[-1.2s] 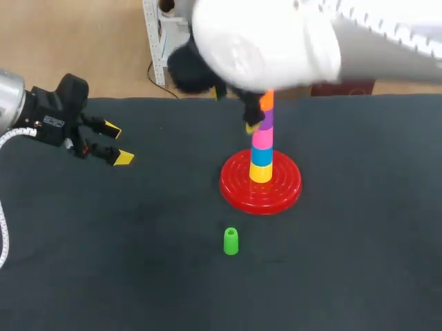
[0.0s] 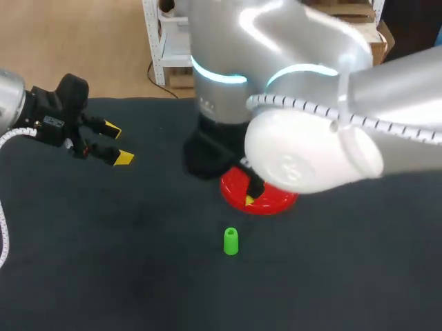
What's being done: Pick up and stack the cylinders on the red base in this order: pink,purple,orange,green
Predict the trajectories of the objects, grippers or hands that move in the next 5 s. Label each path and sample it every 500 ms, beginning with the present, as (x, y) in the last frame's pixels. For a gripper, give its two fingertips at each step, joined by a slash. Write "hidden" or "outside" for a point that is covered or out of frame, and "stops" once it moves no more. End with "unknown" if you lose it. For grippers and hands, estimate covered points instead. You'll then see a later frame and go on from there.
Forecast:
green cylinder: (231, 241) (231, 241) (231, 241) (231, 241) (231, 241) (234, 213) (251, 159) (268, 105) (276, 72) (271, 70) (267, 70)
robot's right gripper: (245, 201)/(209, 175) (246, 240)/(210, 214) (246, 252)/(212, 226) (239, 245)/(223, 232) (239, 241)/(223, 228) (226, 206)/(217, 200) (239, 109)/(229, 101) (276, 68)/(265, 61) (283, 62)/(273, 56) (276, 59)/(266, 54) (270, 59)/(260, 54)

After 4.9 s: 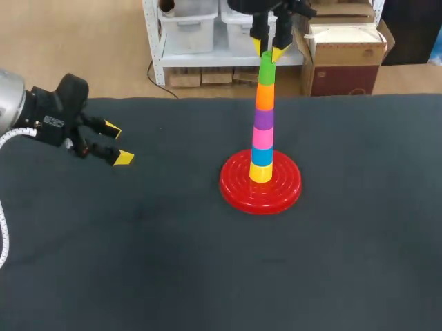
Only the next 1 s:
robot's right gripper: (272, 59)/(261, 54) (267, 69)/(257, 65) (266, 67)/(242, 58)

